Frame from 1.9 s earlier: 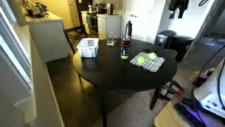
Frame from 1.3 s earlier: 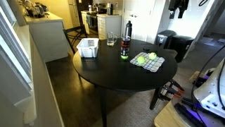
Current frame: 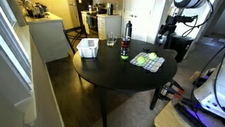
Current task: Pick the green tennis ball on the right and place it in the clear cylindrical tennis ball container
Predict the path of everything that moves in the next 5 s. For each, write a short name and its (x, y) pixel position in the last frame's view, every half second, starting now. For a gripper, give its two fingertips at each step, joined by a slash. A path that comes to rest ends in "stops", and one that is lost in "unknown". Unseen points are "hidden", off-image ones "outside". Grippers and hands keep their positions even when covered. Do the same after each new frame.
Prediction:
green tennis ball: (153, 56) (153, 56) (153, 56) (152, 56) (152, 56) (151, 55) (150, 55) (149, 54) (147, 54) stops
gripper: (167, 38)/(160, 39) (162, 45)/(155, 45) (159, 47)/(152, 48) (159, 49)/(152, 49) (156, 57)/(149, 58) (154, 56)/(147, 57) (157, 54)/(151, 57) (157, 52)/(151, 54) (154, 54)/(148, 56) (153, 55)/(146, 57) (150, 54)/(144, 55)

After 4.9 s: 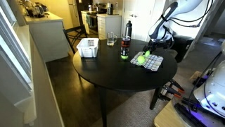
green tennis ball: (146, 53) (146, 53) (146, 52) (143, 48) (139, 43) (136, 37) (133, 32) (129, 30) (126, 32) (125, 32) (123, 33)
gripper: (150, 54)/(144, 55) (150, 54)/(145, 54) (149, 53)/(145, 54) (146, 50)/(142, 51) (141, 45)/(137, 47) (138, 36)/(134, 38) (134, 34)/(130, 36) (131, 32)/(127, 34) (128, 34)/(124, 36) (126, 34)/(122, 36) (126, 34)/(122, 37)

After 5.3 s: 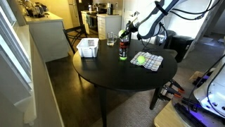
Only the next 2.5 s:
green tennis ball: (122, 34) (123, 37) (123, 37) (123, 46) (122, 53) (122, 53)
gripper: (125, 35)/(121, 38) (125, 36)/(120, 40) (126, 36)/(121, 40) (127, 33)/(121, 36) (128, 30)/(122, 33) (129, 32)/(123, 35)

